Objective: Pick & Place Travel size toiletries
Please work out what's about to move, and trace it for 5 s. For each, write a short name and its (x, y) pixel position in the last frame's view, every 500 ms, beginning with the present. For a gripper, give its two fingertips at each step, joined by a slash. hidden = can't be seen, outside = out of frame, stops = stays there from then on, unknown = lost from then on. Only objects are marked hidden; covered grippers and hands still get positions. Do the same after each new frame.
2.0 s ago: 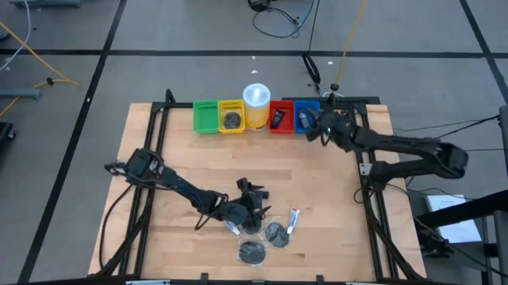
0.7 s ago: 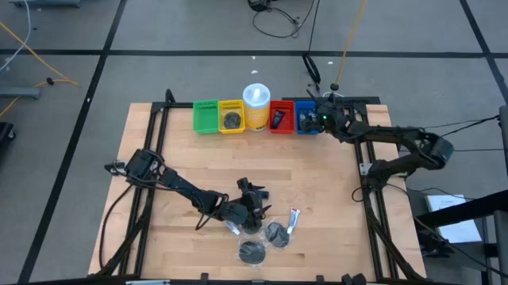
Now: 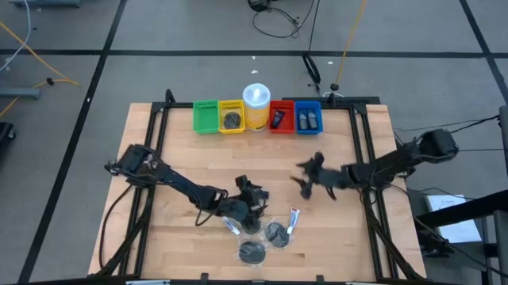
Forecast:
white toothpaste tube: (231, 226) (232, 226) (232, 227) (233, 227) hidden hidden hidden hidden hidden (209, 118) (209, 118)
robot's left gripper: (263, 188)/(267, 205) (230, 197)/(235, 215) (227, 215)/(229, 233) (234, 213)/(234, 228) (228, 217)/(228, 221) (204, 148)/(205, 149) (208, 107)/(210, 108) (204, 114)/(209, 116) (215, 118)/(223, 125) (239, 188)/(239, 197) (242, 198)/(241, 205)
robot's right gripper: (290, 176)/(294, 165) (287, 199)/(289, 188) (287, 202)/(288, 190) (287, 202)/(288, 190) (286, 201)/(288, 190) (286, 201)/(288, 189) (286, 201)/(288, 190) (286, 201)/(288, 190) (287, 212)/(287, 200) (296, 232)/(291, 220) (293, 231)/(287, 218)

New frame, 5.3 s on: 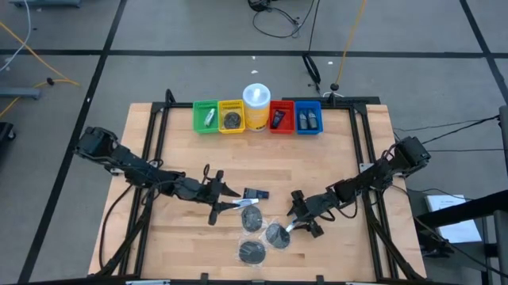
white toothpaste tube: (294, 222) (293, 215) (285, 209) (282, 210) (281, 213) (281, 214) (281, 215) hidden hidden hidden hidden
robot's left gripper: (242, 197)/(241, 205) (244, 197)/(242, 204) (252, 209)/(250, 218) (276, 213)/(271, 226) (282, 208)/(278, 216) (283, 211)/(280, 218) (282, 214)/(281, 217) (262, 198)/(261, 201) (204, 129)/(207, 132) (201, 109)/(206, 111) (198, 109)/(208, 114)
robot's right gripper: (293, 227)/(288, 215) (289, 220)/(286, 215) (277, 209)/(276, 207) (277, 216)/(276, 213) (277, 216)/(276, 214) (277, 216)/(276, 214) (278, 217)/(276, 212) (290, 215)/(286, 202) (293, 208)/(291, 196) stops

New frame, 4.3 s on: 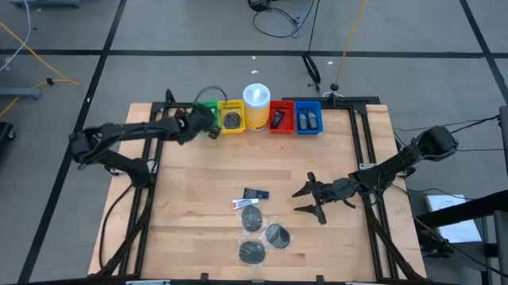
black toiletry tube: (256, 194) (256, 194) (256, 194) (256, 194) (256, 194) (256, 194) (256, 194) (256, 194) (260, 189) (278, 162) (296, 135)
robot's left gripper: (203, 115)/(207, 117) (199, 109)/(206, 113) (210, 111)/(220, 118) (245, 165)/(248, 175) (256, 201)/(257, 209) (258, 200)/(259, 209) (257, 201)/(258, 209) (231, 182)/(234, 187) (226, 180)/(228, 184) (226, 178)/(229, 182) (228, 175)/(231, 179)
robot's right gripper: (294, 208)/(292, 196) (294, 208)/(291, 196) (293, 205)/(291, 193) (288, 209)/(286, 196) (278, 219)/(275, 207) (273, 216)/(271, 200) (267, 198)/(269, 183) (262, 199)/(262, 185) (261, 197)/(261, 187) (292, 162)/(296, 157) (302, 141)/(306, 137)

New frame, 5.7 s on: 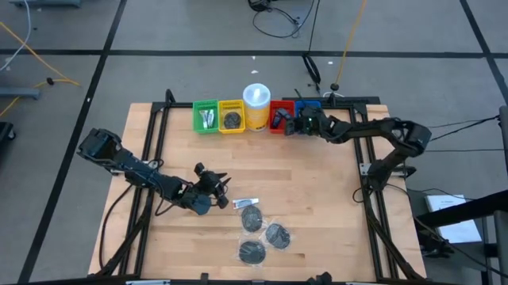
white toothpaste tube: (245, 203) (245, 203) (245, 203) (245, 203) (246, 203) (246, 200) (232, 180) hidden hidden (201, 120) (200, 120)
robot's left gripper: (228, 174)/(231, 177) (229, 174)/(232, 178) (231, 179)/(233, 183) (237, 214)/(236, 219) (243, 207)/(243, 214) (248, 194)/(250, 204) (241, 190)/(241, 190) (207, 132)/(207, 132) (202, 117)/(203, 118) (199, 110)/(206, 113) (233, 144)/(240, 152)
robot's right gripper: (286, 119)/(290, 118) (282, 119)/(290, 117) (277, 148)/(281, 139) (294, 202)/(295, 191) (292, 202)/(293, 191) (292, 202)/(293, 191) (292, 202)/(294, 191) (292, 202)/(293, 191) (292, 202)/(293, 191) (292, 202)/(293, 191) (299, 230)/(294, 219)

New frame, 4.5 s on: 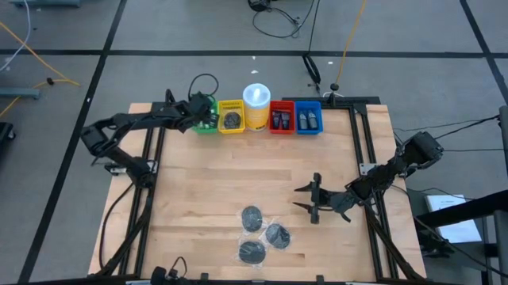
plastic-wrapped dark disc: (278, 236) (278, 236) (278, 236) (276, 233) (274, 229) (272, 225) (273, 216) (276, 205) (277, 200) (263, 188) (235, 148)
robot's left gripper: (199, 110)/(206, 113) (233, 144)/(240, 152) (252, 201)/(251, 212) (268, 216)/(267, 222) (268, 214)/(268, 219) (268, 212)/(268, 217) (262, 193)/(263, 198) (271, 201)/(272, 210) (276, 192)/(277, 206) (275, 196)/(275, 197) (229, 143)/(229, 144)
robot's right gripper: (292, 202)/(293, 191) (299, 230)/(294, 219) (296, 254)/(289, 242) (285, 237)/(280, 225) (288, 243)/(281, 234) (274, 225)/(273, 218) (275, 219)/(275, 217) (280, 202)/(281, 199) (280, 202)/(281, 199) (280, 202)/(281, 198) (281, 205)/(283, 194)

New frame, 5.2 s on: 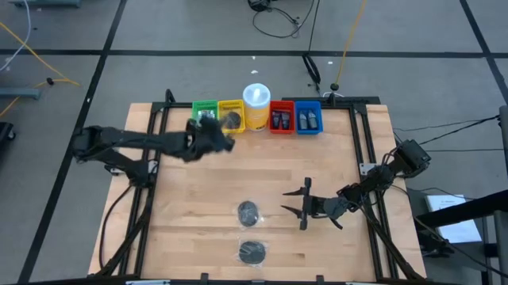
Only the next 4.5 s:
robot's left gripper: (220, 125)/(221, 125) (225, 108)/(226, 108) (228, 113)/(230, 113) (228, 104)/(234, 104) (246, 135)/(249, 145) (242, 196)/(243, 209) (244, 197)/(247, 208) (238, 197)/(242, 206) (241, 204)/(241, 204) (247, 208)/(247, 208)
robot's right gripper: (281, 205)/(283, 195) (282, 205)/(283, 195) (282, 205)/(283, 195) (282, 205)/(283, 196) (282, 213)/(282, 203) (282, 225)/(280, 215) (273, 229)/(270, 214) stops

